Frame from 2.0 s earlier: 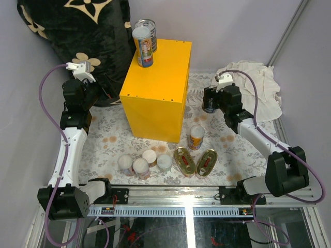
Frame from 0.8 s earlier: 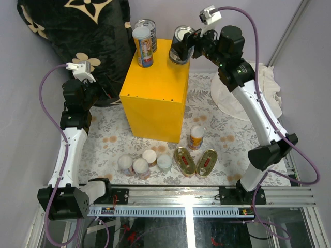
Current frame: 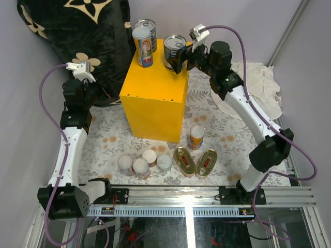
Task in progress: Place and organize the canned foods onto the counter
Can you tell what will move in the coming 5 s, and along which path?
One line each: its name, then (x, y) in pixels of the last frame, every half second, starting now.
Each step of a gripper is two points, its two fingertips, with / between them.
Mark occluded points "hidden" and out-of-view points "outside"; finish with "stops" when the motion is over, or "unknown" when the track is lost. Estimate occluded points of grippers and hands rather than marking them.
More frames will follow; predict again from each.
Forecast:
blue-labelled metal can: (175, 53) (173, 53) (167, 42) (167, 38) stops
robot's right gripper: (167, 59)/(183, 48) (172, 57)/(185, 49) (167, 49)/(179, 43) (167, 46)/(178, 40) (166, 46)/(179, 39) (194, 67)/(215, 60) (199, 119)/(216, 115) (193, 128)/(209, 122) (187, 129)/(202, 121) (187, 135)/(202, 126) (187, 139)/(201, 131)

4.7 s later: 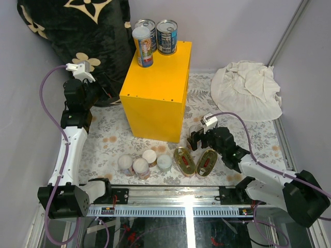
tall orange can with white lid: (194, 137) (194, 137) (194, 137) (197, 130) (200, 110) (202, 78) (192, 75) (183, 68) (169, 61) (168, 59) (166, 56)
robot's left gripper: (106, 86)/(121, 82) (107, 86)/(121, 82) (110, 90)/(122, 83) (112, 92)/(122, 83) (109, 91)/(121, 84) (108, 90)/(122, 84) (126, 92)/(137, 93) (123, 92)/(135, 92) (102, 93)/(119, 90) stops
robot's right gripper: (188, 138)/(202, 130) (187, 138)/(200, 130) (188, 136)/(199, 131) (192, 136)/(204, 131) (194, 108)/(208, 100) (193, 76)/(209, 66) (182, 78)/(197, 67) (170, 66)/(184, 55) (158, 62)/(171, 50) (154, 56)/(169, 43) (164, 64)/(176, 53)

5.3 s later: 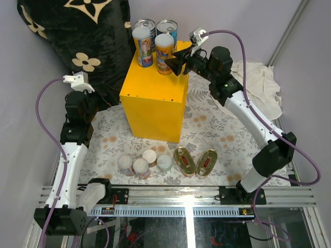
tall orange can with white lid: (164, 54) (161, 50) (159, 47) stops
robot's left gripper: (103, 95)/(119, 90) (101, 96)/(117, 90) (105, 89)/(116, 85) (129, 60)/(130, 60) (136, 57)/(137, 56) (136, 58)/(137, 58) (134, 58)/(135, 58) (134, 59)/(136, 59) (136, 60)/(137, 60) (138, 64)/(140, 64) (139, 63)/(141, 63)
robot's right gripper: (165, 61)/(174, 54) (161, 56)/(168, 51) (159, 57)/(170, 49) (167, 52)/(180, 43) (172, 55)/(186, 48) (179, 23)/(185, 27) (177, 29)/(183, 33) (177, 31)/(182, 34) (176, 33)/(181, 37) (180, 53)/(188, 55) (185, 88)/(196, 87)

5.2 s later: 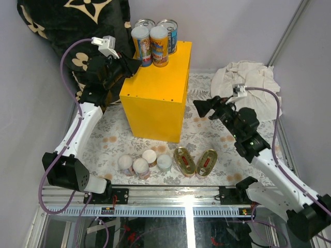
oval gold tin: (206, 163) (206, 163) (206, 163) (207, 164) (207, 161) (205, 128) (198, 62) (181, 61) (175, 61) stops
robot's left gripper: (137, 60)/(139, 60) (109, 68)/(125, 64) (107, 95)/(124, 90) (108, 96)/(125, 92) (110, 96)/(127, 92) (108, 96)/(125, 92) (107, 96)/(123, 92) stops
robot's right gripper: (194, 100)/(207, 99) (207, 120)/(226, 123) (203, 142)/(222, 146) (201, 152)/(219, 157) (203, 161)/(217, 166) (200, 120)/(217, 124) (197, 47)/(216, 52) (174, 52)/(192, 56) (171, 51)/(191, 56) (174, 56)/(190, 61) (181, 53)/(188, 56)

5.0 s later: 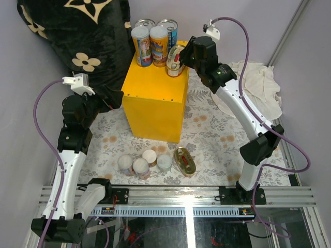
oval gold tin: (175, 61) (177, 59) (180, 56) (181, 54) (181, 54) (181, 56) (181, 56) stops
robot's left gripper: (105, 95)/(122, 91) (105, 94)/(121, 90) (105, 93)/(121, 89) (106, 92)/(120, 87) (105, 92)/(120, 87) (105, 91)/(120, 87) (105, 91)/(120, 87) (105, 91)/(120, 87) (105, 92)/(120, 87) (105, 93)/(120, 88) (106, 108)/(121, 103)
robot's right gripper: (181, 53)/(188, 55) (184, 51)/(190, 54) (187, 47)/(192, 50) (187, 44)/(192, 47) (184, 46)/(198, 54) (187, 49)/(197, 55) (186, 46)/(193, 51) (186, 45)/(192, 49) (182, 36)/(196, 46) (191, 51)/(209, 56) (178, 122)/(187, 107)

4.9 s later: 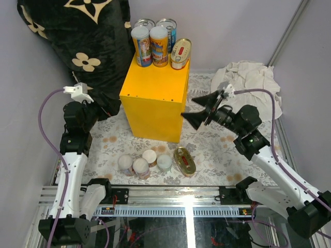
tall pale can with white lid: (142, 168) (142, 168) (142, 168) (142, 168) (141, 164) (141, 159) (144, 132) (152, 75) (151, 65) (149, 65) (147, 66)
robot's left gripper: (106, 105)/(120, 100) (103, 116)/(118, 109) (102, 119)/(116, 112) (102, 119)/(117, 112) (103, 119)/(118, 112) (103, 119)/(118, 112) (104, 119)/(118, 112) (105, 116)/(120, 110) (103, 113)/(117, 105) (100, 107)/(115, 99) (112, 106)/(126, 98)
robot's right gripper: (181, 113)/(192, 99) (157, 172)/(158, 152) (146, 175)/(146, 154) (141, 174)/(140, 155) (141, 175)/(140, 161) (143, 174)/(141, 160) (143, 141)/(144, 121) (147, 76)/(157, 61) (146, 63)/(157, 53) (142, 65)/(153, 55) (142, 71)/(155, 55)

